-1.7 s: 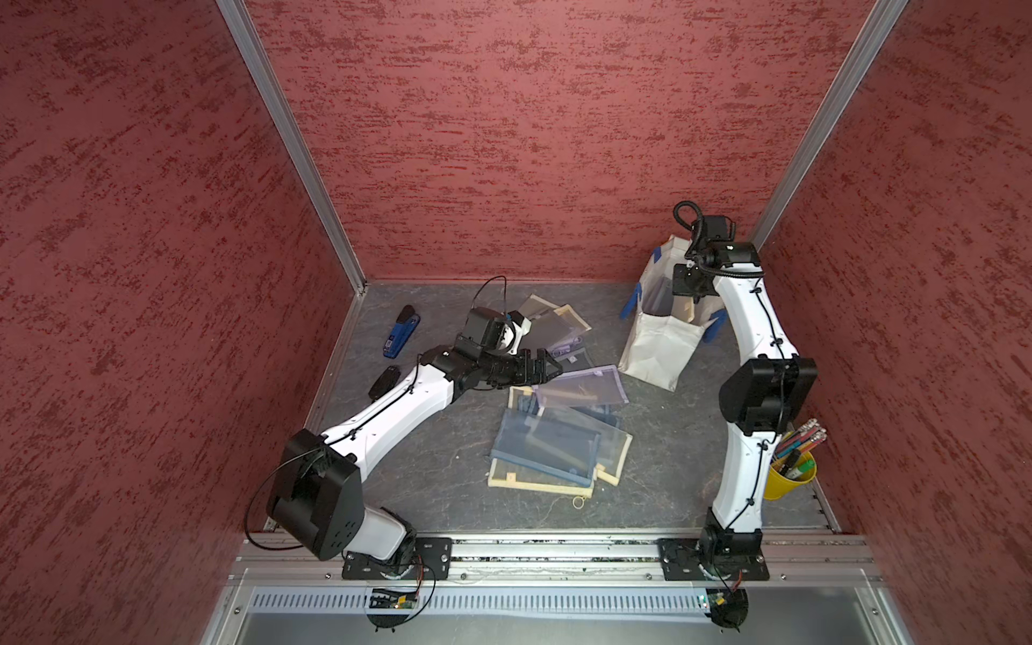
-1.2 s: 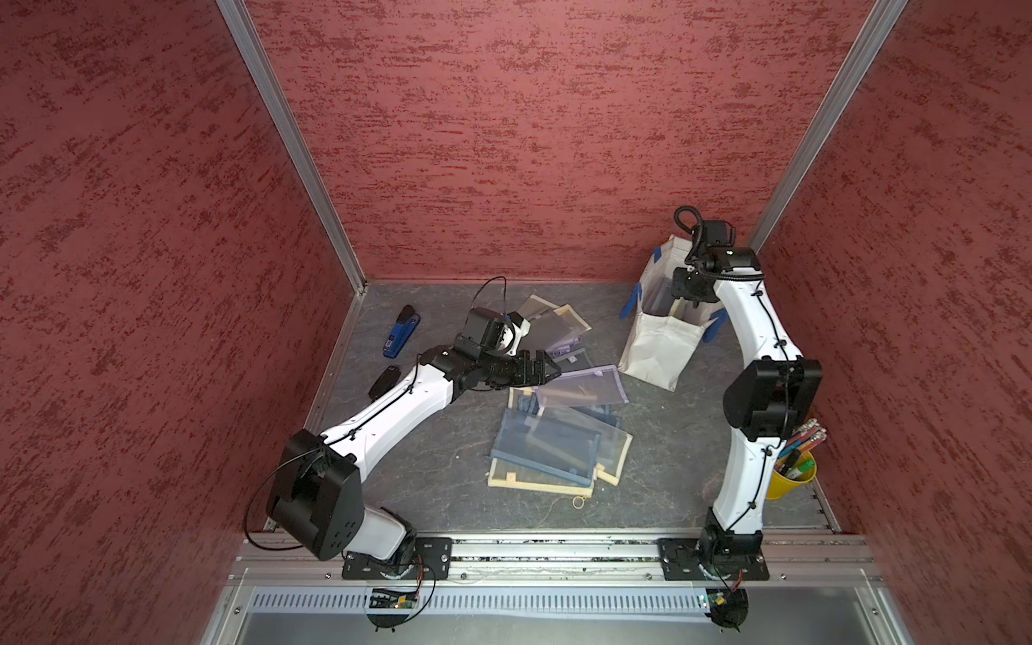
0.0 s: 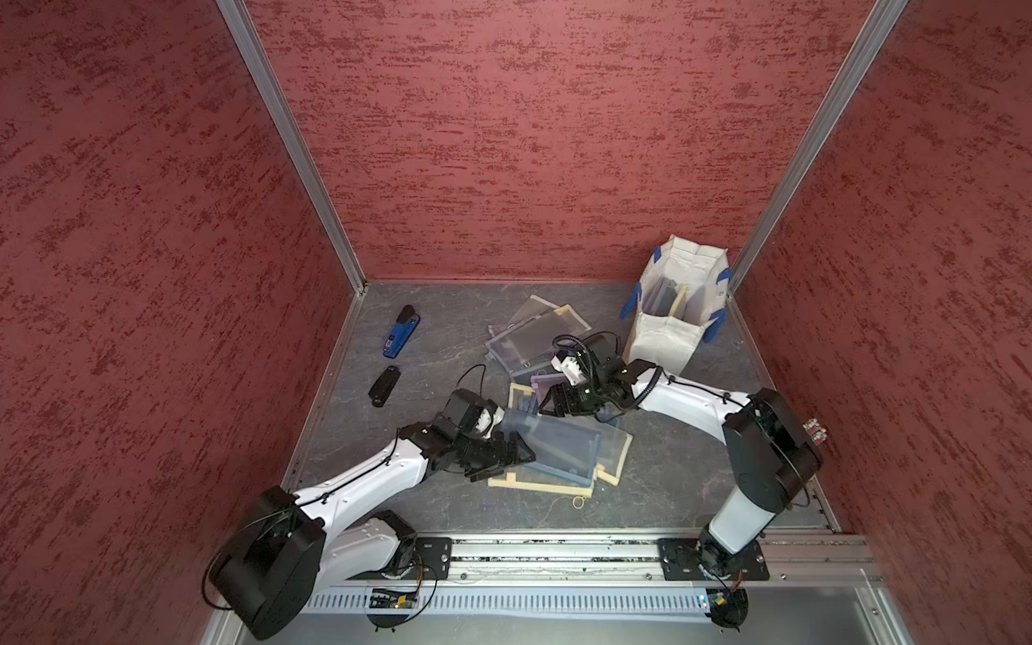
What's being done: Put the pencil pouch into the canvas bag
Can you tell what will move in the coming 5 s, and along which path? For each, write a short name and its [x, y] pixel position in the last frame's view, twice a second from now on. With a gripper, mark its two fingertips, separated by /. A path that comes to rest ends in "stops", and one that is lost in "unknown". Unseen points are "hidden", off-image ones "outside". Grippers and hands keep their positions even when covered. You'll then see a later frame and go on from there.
blue mesh pouch: [547, 447] [556, 441] [566, 435] [577, 371] [589, 292] [701, 251] [689, 293] [683, 301] stops
robot's left gripper: [505, 470]/[534, 459] [518, 459]/[543, 446] [527, 440]/[550, 428] [510, 419]/[539, 408] [507, 368]/[537, 360] [543, 353]/[574, 350] [549, 360]/[581, 357] [548, 369]/[581, 364] [523, 381]/[554, 370] [527, 398]/[553, 382] [535, 397]/[553, 381]
robot's right gripper: [540, 410]/[559, 409] [546, 422]/[562, 420] [554, 421]/[559, 420] [557, 389]/[557, 389] [590, 276]/[590, 276] [709, 222]/[709, 222] [694, 270]/[695, 270] [685, 280]/[695, 285] [664, 260]/[686, 266] [576, 348]/[597, 350] [561, 365]/[585, 369]

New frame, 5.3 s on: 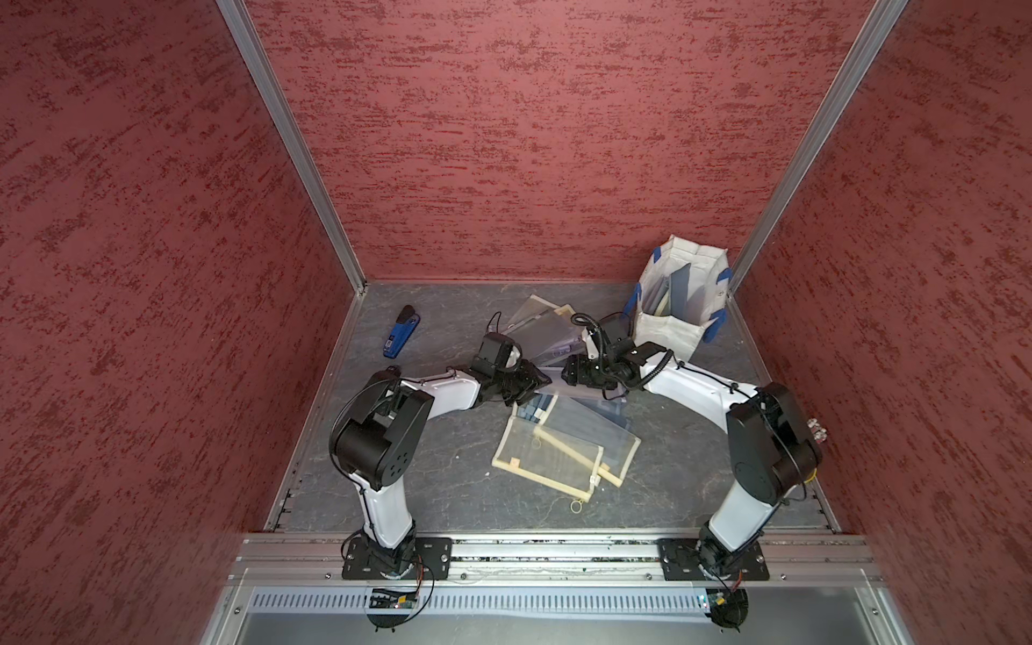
purple mesh pouch: [577, 387] [576, 379] [560, 340] [560, 360] [565, 372] [570, 383] [570, 386] [588, 342] [622, 257] [692, 255] [685, 285]
robot's left gripper: [541, 391]/[551, 381] [543, 374]/[544, 373] [528, 331]/[529, 332] [526, 354]/[526, 355] [540, 374]/[541, 375] [540, 376]/[541, 377] [537, 365]/[538, 366] [530, 345]/[541, 360] [521, 342]/[555, 353] [531, 354]/[568, 361] [527, 357]/[564, 363]
robot's right gripper: [563, 375]/[587, 379] [566, 366]/[590, 367] [570, 328]/[590, 317] [569, 347]/[583, 330] [573, 371]/[582, 349] [575, 382]/[578, 359] [578, 379]/[578, 372] [580, 356]/[580, 355] [635, 251]/[635, 251] [709, 234]/[709, 235] [692, 284]/[693, 284]

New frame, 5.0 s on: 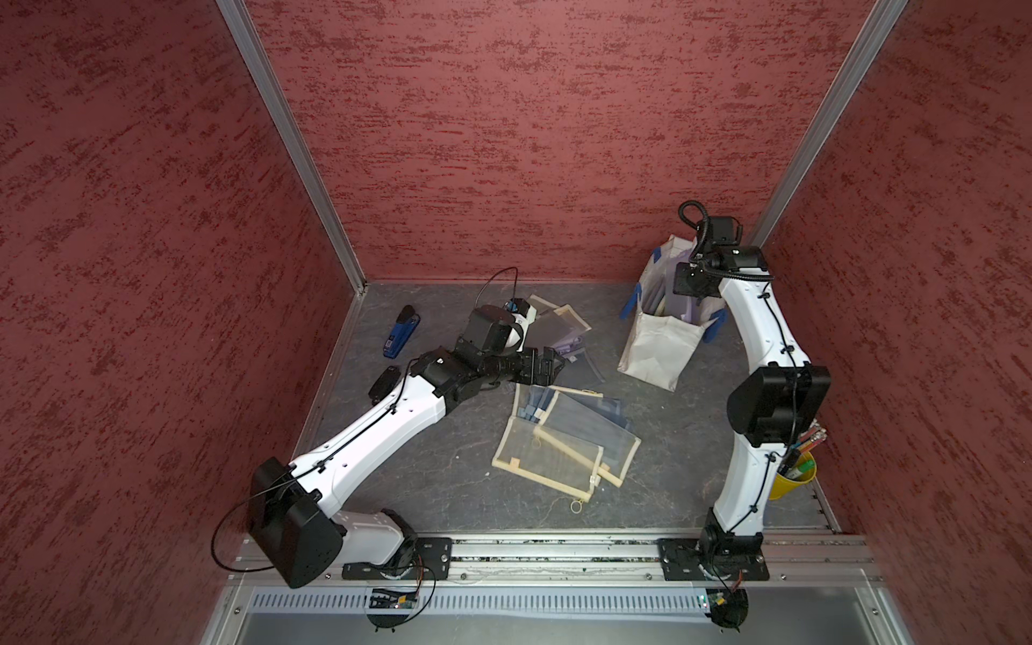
cream-edged mesh pouch: [548, 458] [548, 458] [548, 458] [549, 458] [551, 457] [558, 450] [563, 426] [590, 300] [672, 243] [684, 271] [672, 302]
robot's left gripper: [526, 357]/[564, 363] [525, 358]/[562, 364] [513, 402]/[550, 406] [497, 472]/[529, 466] [506, 471]/[530, 457] [512, 452]/[530, 438] [509, 413]/[528, 401] [503, 365]/[530, 358] [539, 348]/[573, 348] [558, 355]/[594, 360] [551, 370]/[588, 373]
robot's right gripper: [691, 287]/[692, 287] [681, 294]/[691, 296] [652, 282]/[682, 284] [565, 396]/[586, 393] [548, 426]/[565, 422] [555, 442]/[569, 439] [557, 413]/[557, 413] [594, 290]/[594, 290] [679, 233]/[680, 233] [688, 263]/[688, 263] [673, 296]/[673, 296]

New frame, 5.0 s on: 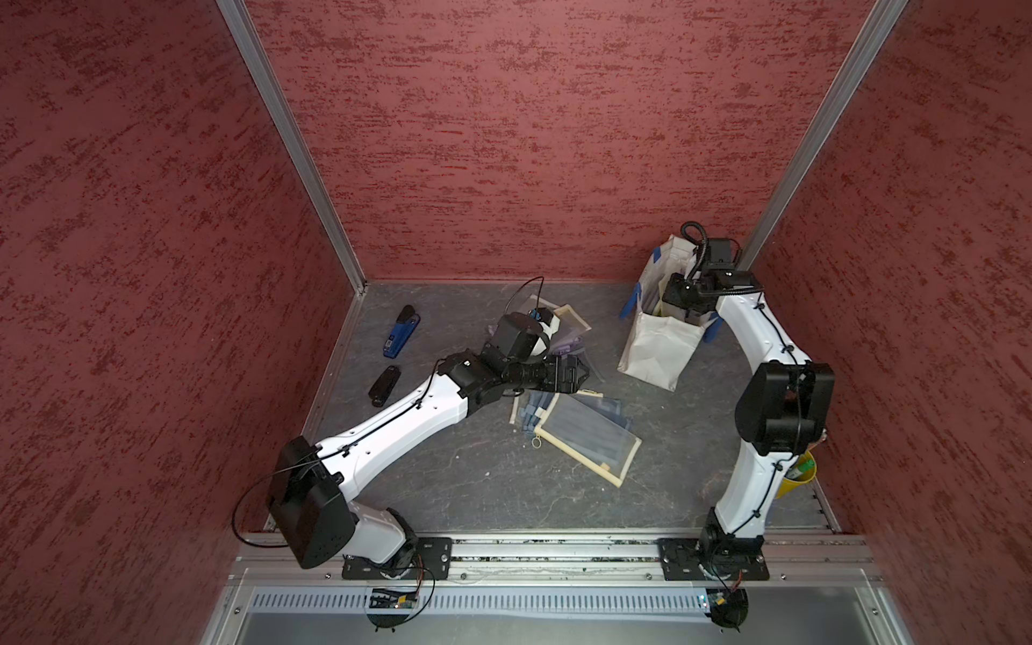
cream-edged mesh pouch: [587, 439] [587, 439] [587, 439] [587, 439] [587, 439] [588, 441] [585, 442] [580, 397] [601, 302] [668, 256] [679, 266]
robot's left gripper: [551, 370]/[588, 373] [545, 369]/[582, 372] [502, 380]/[537, 378] [511, 420]/[543, 416] [533, 433]/[562, 428] [540, 436]/[564, 427] [546, 430]/[563, 422] [531, 411]/[552, 403] [512, 363]/[544, 360] [536, 362]/[569, 364] [534, 362]/[569, 365]
robot's right gripper: [673, 296]/[673, 296] [663, 280]/[690, 289] [613, 302]/[639, 302] [582, 407]/[604, 405] [575, 403]/[598, 402] [577, 417]/[597, 416] [573, 431]/[584, 431] [572, 398]/[572, 398] [591, 281]/[591, 281] [679, 227]/[679, 227] [683, 247]/[684, 247]

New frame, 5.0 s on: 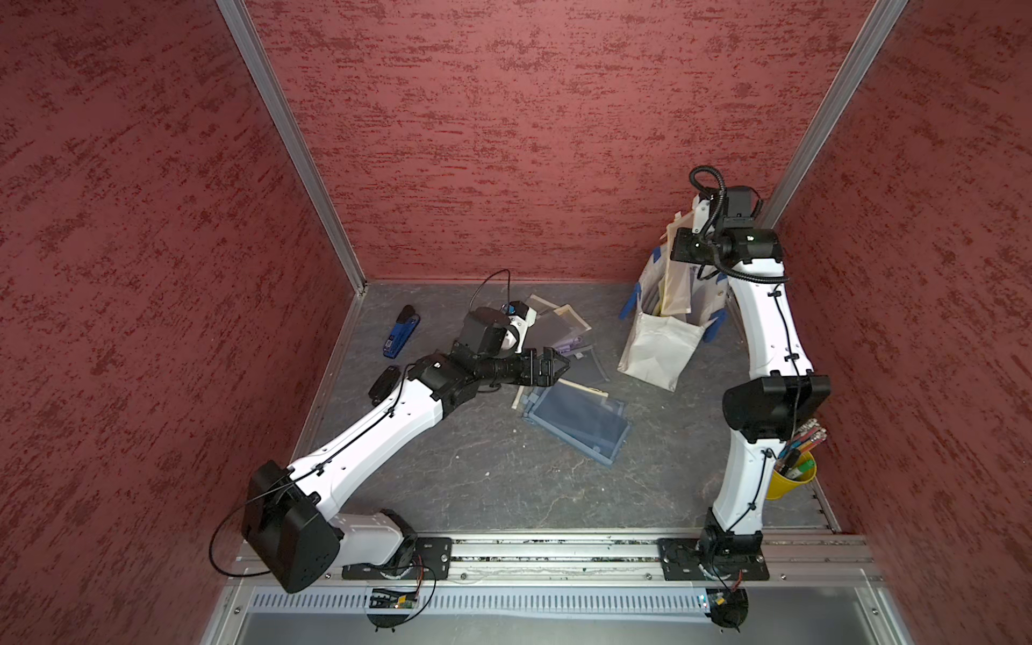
cream-edged mesh pouch: [679, 266] [672, 293] [674, 297] [676, 295] hidden hidden hidden [676, 295] stops
blue mesh pouch: [579, 422] [579, 422] [579, 422] [579, 422] [579, 423] [581, 423] [582, 424] [583, 424] [581, 422] [580, 420] [592, 363]
robot's left gripper: [534, 362]/[569, 365] [535, 365]/[570, 367] [536, 367]/[571, 370] [538, 368]/[573, 371] [512, 377]/[545, 376] [509, 404]/[540, 398] [529, 417]/[555, 403] [536, 423]/[557, 410] [540, 418]/[558, 406] [537, 410]/[553, 398] [513, 370]/[541, 361]
robot's right gripper: [683, 247]/[684, 247] [672, 284]/[672, 284] [671, 284]/[680, 286] [675, 260]/[702, 266] [605, 314]/[632, 314] [577, 381]/[600, 380] [574, 397]/[597, 398] [574, 407]/[596, 408] [573, 420]/[585, 420] [571, 413]/[571, 413] [566, 343]/[566, 343]

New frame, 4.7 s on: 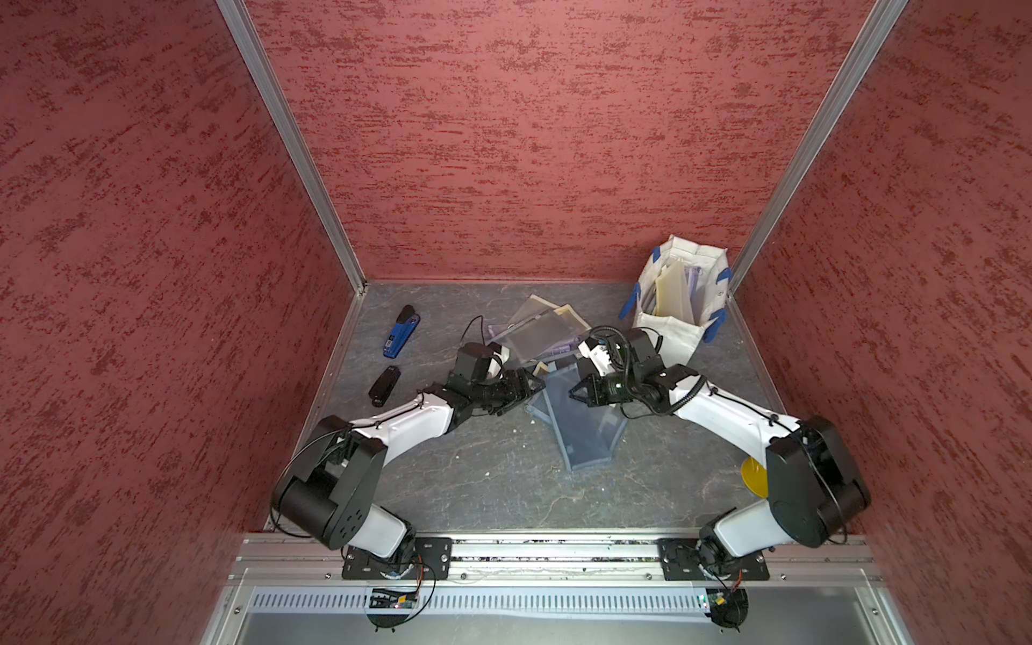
blue mesh pouch: [579, 419] [601, 325] [629, 253] [671, 267] [674, 270] [693, 257] [678, 283] [674, 297] stops
robot's left gripper: [525, 397]/[544, 385] [510, 361]/[541, 353] [542, 345]/[579, 351] [594, 320]/[630, 335] [595, 344]/[630, 357] [587, 350]/[623, 361] [583, 350]/[618, 359] [579, 358]/[614, 366] [554, 370]/[589, 374] [528, 402]/[560, 396] [529, 420]/[553, 407]
robot's right gripper: [569, 395]/[569, 395] [575, 298]/[575, 298] [643, 224]/[643, 224] [695, 243]/[695, 243] [697, 250]/[697, 250] [703, 229]/[704, 229] [680, 263]/[680, 263] [675, 285]/[676, 285] [662, 270]/[687, 273] [591, 336]/[615, 334] [562, 375]/[584, 375]

